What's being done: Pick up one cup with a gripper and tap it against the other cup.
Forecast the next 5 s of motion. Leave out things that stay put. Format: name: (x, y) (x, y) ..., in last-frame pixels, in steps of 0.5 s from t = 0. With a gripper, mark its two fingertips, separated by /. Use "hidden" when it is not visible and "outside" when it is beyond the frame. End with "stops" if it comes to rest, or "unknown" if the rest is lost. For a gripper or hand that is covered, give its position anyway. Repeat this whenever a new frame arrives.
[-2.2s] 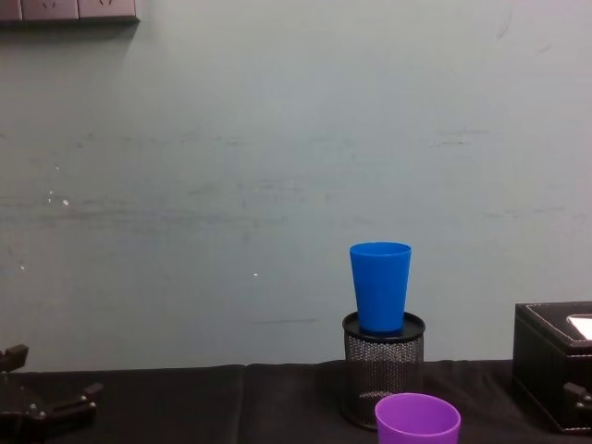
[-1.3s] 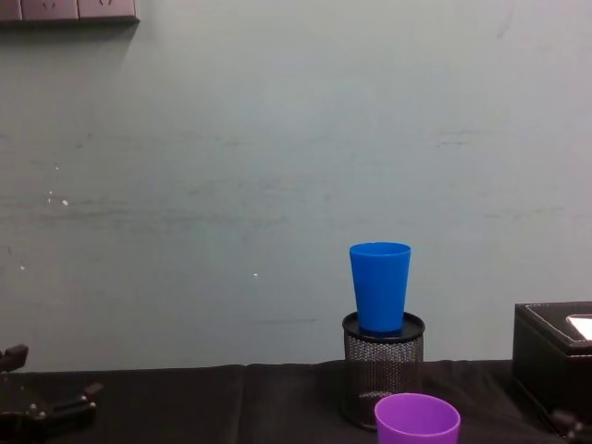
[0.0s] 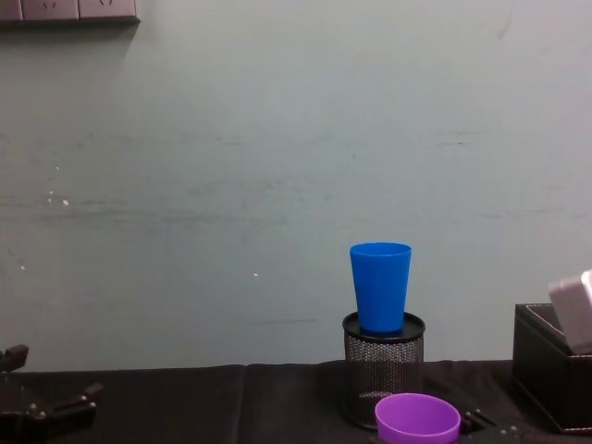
purple plastic cup: (417, 442) (417, 442) (426, 376) (430, 355) stops
right gripper: (373, 442)/(441, 419) (369, 435)/(436, 414) (379, 357)/(442, 341) (383, 333)/(445, 319) stops

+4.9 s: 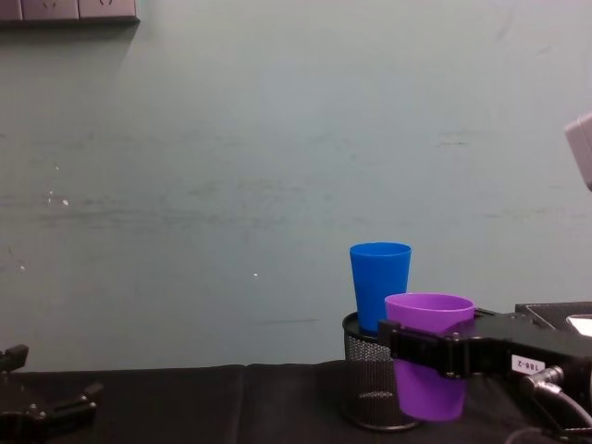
purple plastic cup: (429, 354) (429, 354) (429, 354) (429, 354) (429, 354) (429, 354) (429, 354) (429, 354) (429, 354) (425, 343) (420, 329)
right gripper: (381, 332)/(445, 318) (381, 332)/(445, 318) (381, 332)/(445, 318) (381, 332)/(445, 318) (381, 332)/(445, 318) (381, 332)/(445, 318) (381, 332)/(445, 318) (381, 332)/(445, 318) (381, 332)/(445, 318) (379, 322)/(439, 309) (376, 309)/(432, 298)

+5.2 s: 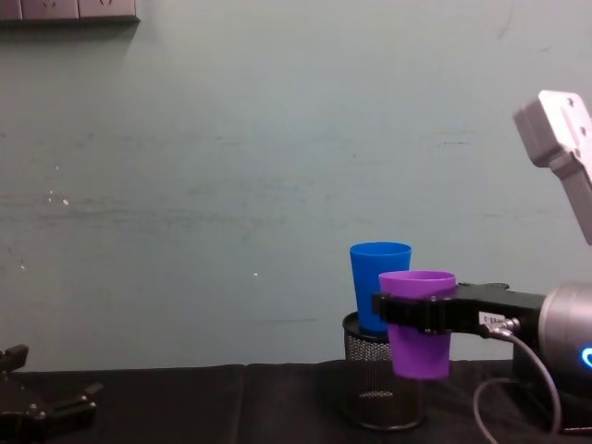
purple plastic cup: (418, 323) (409, 312) (400, 302) stops
right gripper: (375, 303)/(429, 293) (367, 294)/(419, 285) (359, 284)/(409, 276) stops

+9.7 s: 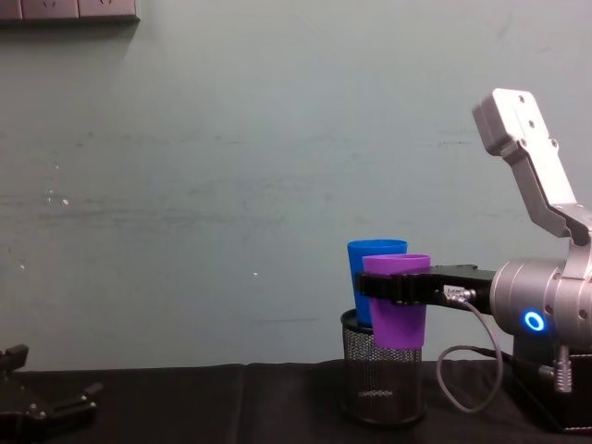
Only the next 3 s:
purple plastic cup: (398, 300) (400, 339) (418, 411) (424, 424) (430, 436) (434, 442) (434, 442)
right gripper: (358, 282)/(407, 275) (354, 320)/(410, 308) (366, 397)/(434, 375) (375, 386)/(447, 363) (383, 375)/(459, 352) (411, 364)/(491, 342) (469, 353)/(549, 333)

